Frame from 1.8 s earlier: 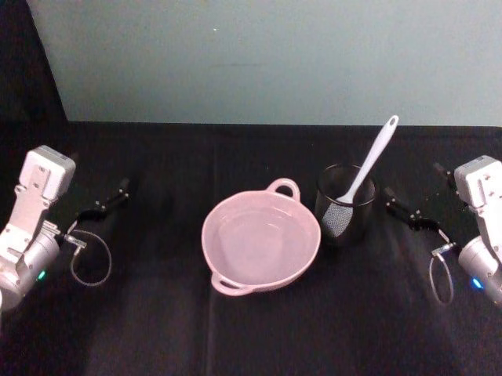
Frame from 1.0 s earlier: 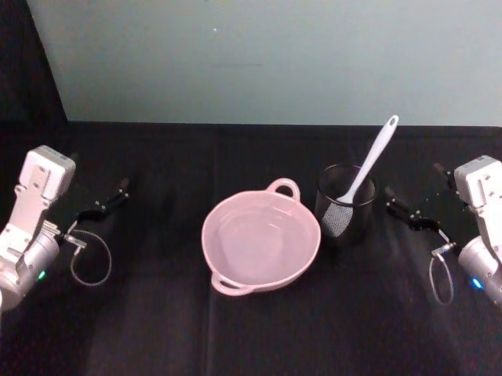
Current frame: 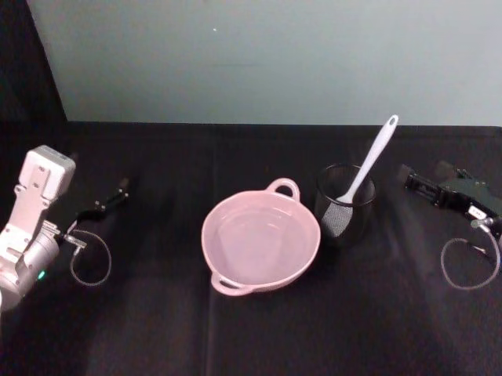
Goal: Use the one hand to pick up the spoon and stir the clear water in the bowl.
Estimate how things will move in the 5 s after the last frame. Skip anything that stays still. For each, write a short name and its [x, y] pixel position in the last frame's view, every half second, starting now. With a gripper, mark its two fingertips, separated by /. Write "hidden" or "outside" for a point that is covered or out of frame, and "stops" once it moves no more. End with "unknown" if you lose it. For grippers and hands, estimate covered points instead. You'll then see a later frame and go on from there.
white silicone spatula: [359, 179] [359, 179] [359, 179] [359, 179] [359, 179] [363, 151] [367, 115] [353, 93] [306, 145] [289, 190] [264, 210]
robot's right gripper: [400, 172]/[436, 167] [374, 148]/[405, 152] [362, 141]/[393, 144] [365, 141]/[390, 143] [375, 142]/[383, 143] [381, 136]/[386, 136] [399, 84]/[405, 81] [355, 54]/[362, 50] [295, 120]/[300, 114] [289, 168]/[294, 162] [266, 189]/[270, 184]

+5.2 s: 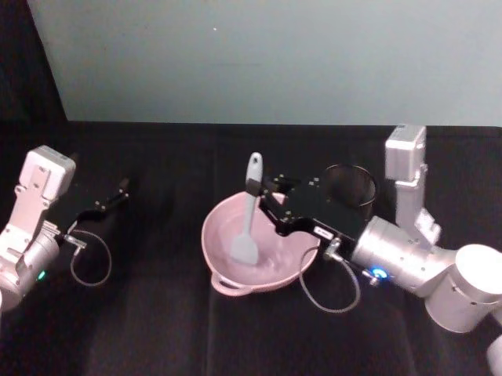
white silicone spatula: [249, 214] [261, 186] [264, 207] [267, 219] [271, 217] [276, 215] [263, 215] [253, 188] [264, 201] [254, 218] [267, 188]
robot's right gripper: [248, 184]/[252, 179] [254, 159]/[259, 154] [284, 178]/[289, 173] [245, 193]/[250, 187] [231, 165]/[236, 160] [281, 162]/[286, 157] [244, 200]/[249, 195] [235, 162]/[241, 158] [288, 160]/[294, 155] [250, 188]/[255, 184] [257, 154]/[263, 150]

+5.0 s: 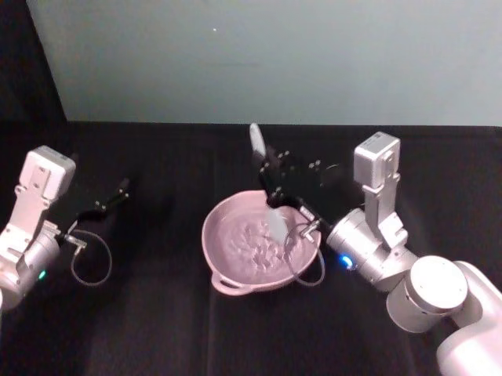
white silicone spatula: [267, 188] [296, 187] [303, 197] [274, 183] [269, 175] [275, 192] [255, 207] [250, 186] [276, 179] [280, 193] [265, 184]
robot's right gripper: [257, 154]/[263, 150] [294, 159]/[300, 155] [309, 172]/[314, 167] [272, 154]/[278, 149] [261, 148]/[267, 143] [278, 162]/[283, 157] [246, 186]/[251, 180] [239, 155]/[245, 151] [280, 145]/[286, 140] [264, 186]/[269, 181] [237, 171]/[243, 166]

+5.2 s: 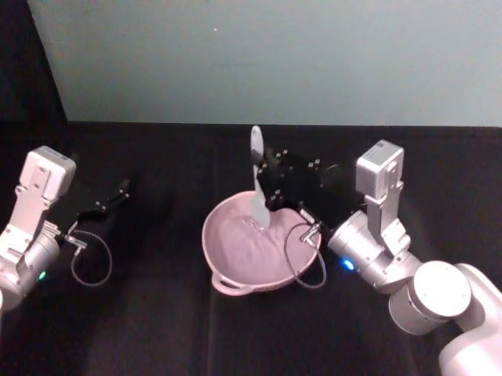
white silicone spatula: [259, 181] [264, 181] [270, 181] [275, 181] [269, 204] [250, 200] [279, 175] [272, 204] [251, 200] [244, 197] [242, 196]
robot's right gripper: [253, 154]/[259, 150] [277, 171]/[283, 166] [234, 182]/[239, 177] [269, 152]/[275, 147] [266, 186]/[271, 181] [234, 170]/[239, 165] [273, 140]/[279, 137] [272, 175]/[277, 170] [235, 171]/[241, 167] [264, 156]/[270, 152] [259, 176]/[265, 172]

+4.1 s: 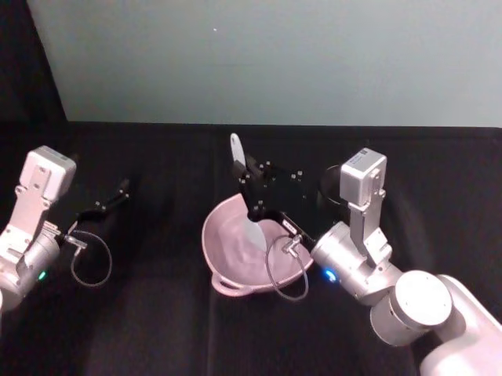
white silicone spatula: [246, 197] [244, 197] [241, 196] [248, 192] [282, 185] [267, 216] [245, 214] [262, 192] [286, 196] [299, 200] [309, 204]
robot's right gripper: [236, 164]/[241, 160] [270, 160]/[276, 156] [249, 179]/[255, 174] [235, 156]/[240, 152] [277, 148]/[283, 145] [247, 189]/[252, 184] [220, 178]/[225, 173] [245, 158]/[251, 154] [274, 160]/[280, 156] [301, 168]/[306, 163] [320, 182]/[325, 177]

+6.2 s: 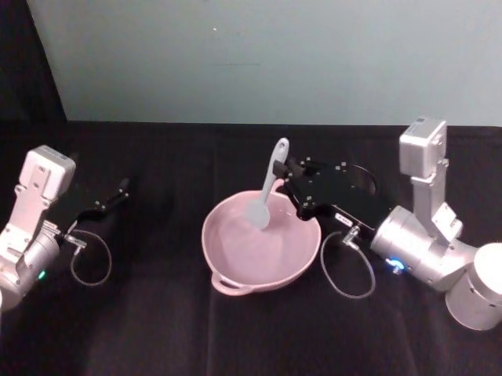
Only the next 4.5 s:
white silicone spatula: [267, 187] [273, 203] [275, 196] [278, 184] [269, 192] [260, 199] [287, 165] [333, 118] [380, 108] [374, 131]
robot's right gripper: [275, 167]/[280, 162] [283, 182]/[288, 176] [257, 181]/[263, 176] [273, 159]/[278, 154] [271, 191]/[276, 186] [260, 171]/[266, 166] [291, 132]/[296, 128] [344, 79]/[350, 76] [401, 68]/[406, 67] [394, 94]/[399, 93]

